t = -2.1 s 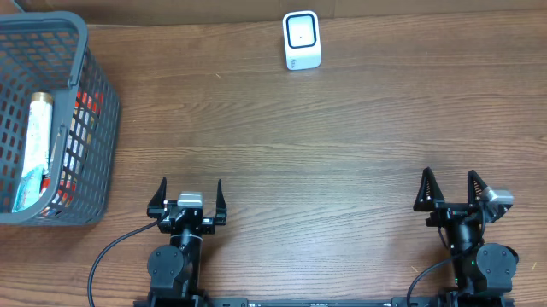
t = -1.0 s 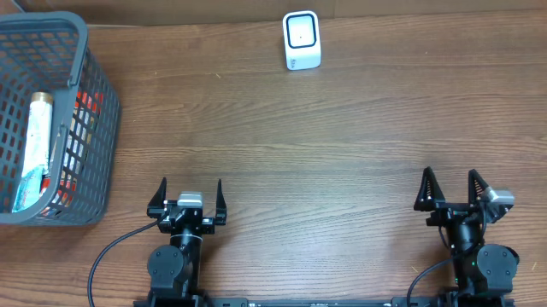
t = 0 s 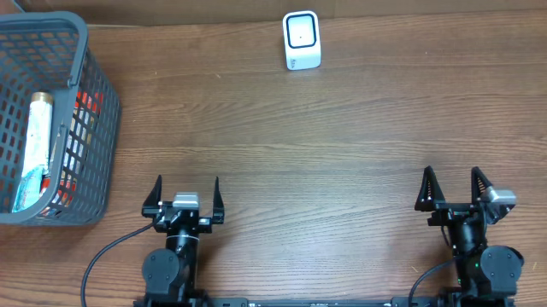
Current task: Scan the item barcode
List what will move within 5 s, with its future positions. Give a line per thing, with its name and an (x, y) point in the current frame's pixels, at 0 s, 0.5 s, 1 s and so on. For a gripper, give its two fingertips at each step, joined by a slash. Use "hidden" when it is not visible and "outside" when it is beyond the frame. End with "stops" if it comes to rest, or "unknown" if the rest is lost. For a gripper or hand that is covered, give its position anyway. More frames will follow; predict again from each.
long pasta pack with red ends: (74, 148) (74, 148) (74, 148) (74, 148) (74, 148) (74, 148) (74, 148) (74, 148) (74, 148) (68, 146) (40, 114)
left gripper: (160, 176)/(217, 177) (147, 175)/(209, 176) (133, 143)/(204, 147) (102, 108)/(169, 117) (62, 77)/(112, 92) (26, 58)/(61, 78) (20, 88)/(42, 105) (51, 116)/(68, 116) (56, 118)/(82, 121) (55, 116)/(80, 119) (27, 85)/(49, 90)
right gripper: (428, 166)/(475, 167) (434, 149)/(486, 149) (434, 134)/(490, 135) (430, 134)/(469, 127) (424, 143)/(432, 123) (419, 152)/(403, 121) (421, 159)/(403, 130) stops

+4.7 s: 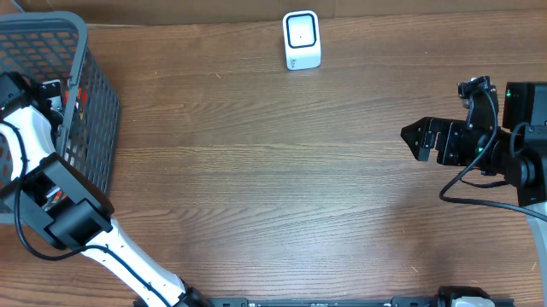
long pasta pack with red ends: (65, 145) (24, 94) (125, 85) (206, 112) (260, 153) stops
white tube with gold cap: hidden (39, 136) (39, 136) (39, 136) (39, 136) hidden (39, 136) (39, 136) (39, 135) (39, 133) (23, 93)
left gripper: (55, 114)/(79, 118) (9, 65)/(29, 72) (112, 49)/(128, 61) (204, 64)/(212, 83) (238, 76)/(239, 101) (86, 18)/(92, 43) (34, 58)/(46, 84) (41, 96)/(60, 96) (37, 112)/(58, 110) (36, 118)/(52, 117) (14, 83)/(32, 80)

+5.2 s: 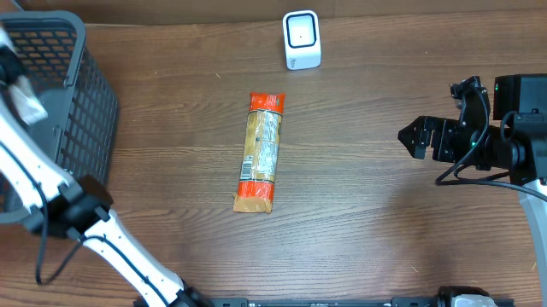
white tube with gold cap: (15, 72) (188, 36) (318, 118) (323, 134) (329, 150) stops
small orange packet: hidden (69, 202) (69, 202) (69, 202) (69, 202) hidden hidden hidden hidden (71, 203) (81, 192)
left gripper: (3, 65)/(22, 61) (184, 15)/(188, 41) (315, 109)/(337, 111) (301, 70)/(313, 84) (288, 32)/(290, 58) (208, 64)/(214, 77) (112, 115)/(125, 108) (34, 157)/(53, 135) (30, 166)/(50, 151) (27, 175)/(48, 167) (31, 174)/(48, 169)

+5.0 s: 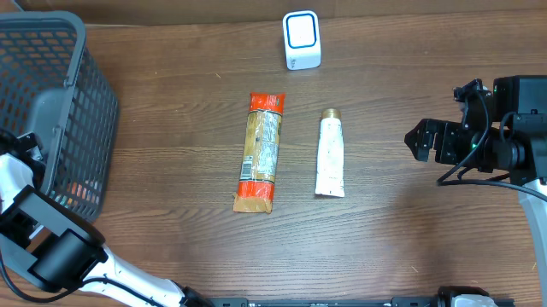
teal packet: (44, 188) (9, 87) (170, 82) (209, 131) (225, 151) stops
small orange packet: (81, 192) (84, 171) (84, 171) (84, 171) (84, 171) (84, 171) hidden hidden hidden (111, 82) (267, 120)
left gripper: (31, 174)/(48, 169) (0, 77)/(12, 84) (174, 56)/(174, 75) (202, 103)/(222, 105) (150, 114)/(172, 116) (43, 103)/(56, 114) (16, 117)/(27, 126) (42, 148)/(55, 149) (42, 128)/(54, 131) (107, 72)/(113, 90) (263, 108)/(273, 120)

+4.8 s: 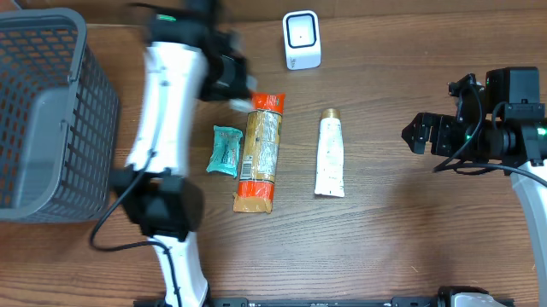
white tube with gold cap: (330, 153) (330, 153) (330, 153) (330, 154) (330, 155) (336, 156) (344, 140) (336, 103) (329, 79) (327, 52) (326, 26)
small orange packet: (243, 94) (303, 159) stops
left gripper: (243, 78)/(243, 99) (292, 152)/(318, 152) (291, 68)/(291, 96) (271, 54)/(273, 86) (251, 41)/(255, 76) (239, 32)/(244, 70) stops
right gripper: (415, 153)/(402, 133) (415, 153)/(402, 132) (376, 142)/(364, 131) (360, 149)/(351, 140) (345, 155)/(337, 149) (341, 159)/(336, 155) (348, 145)/(343, 141) (340, 115)/(335, 109) (331, 90)/(327, 84) (325, 59)/(328, 57) (320, 27)/(328, 29)

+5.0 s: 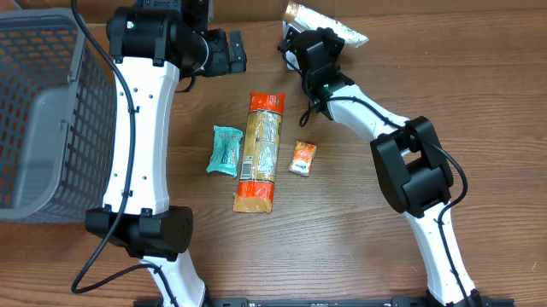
white tube with gold cap: (326, 26) (372, 41) (416, 71) (445, 146) (449, 159) stops
small orange packet: (303, 159) (303, 159) (303, 159) (303, 159) (303, 159) (303, 159) (302, 157) (342, 96) (346, 77) (339, 69) (337, 50)
right gripper: (320, 27)/(328, 29) (367, 48)/(369, 43) (414, 81)/(410, 71) (448, 149)/(441, 139) (427, 158)/(409, 143) (315, 153)/(303, 143) (308, 161)/(310, 148) (349, 105)/(348, 99) (353, 89)/(351, 84) (346, 82)/(344, 76) (333, 53)/(333, 46)

